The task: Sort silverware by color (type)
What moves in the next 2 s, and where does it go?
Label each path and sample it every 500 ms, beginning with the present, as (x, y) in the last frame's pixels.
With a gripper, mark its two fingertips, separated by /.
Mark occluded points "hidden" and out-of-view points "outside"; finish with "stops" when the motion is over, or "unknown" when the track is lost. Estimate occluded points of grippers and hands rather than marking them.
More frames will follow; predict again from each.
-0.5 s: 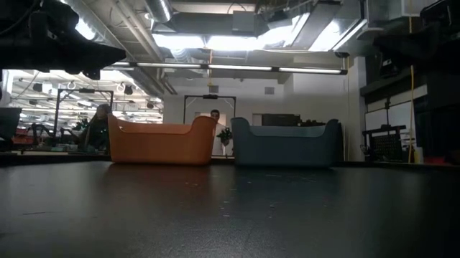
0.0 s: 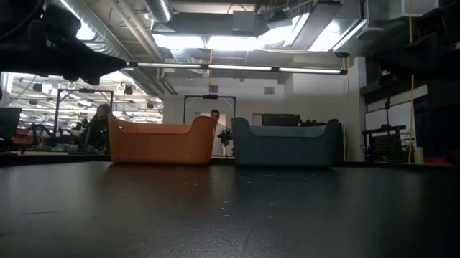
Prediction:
robot's left gripper: (126, 63)/(126, 63) (124, 80)/(124, 80) stops

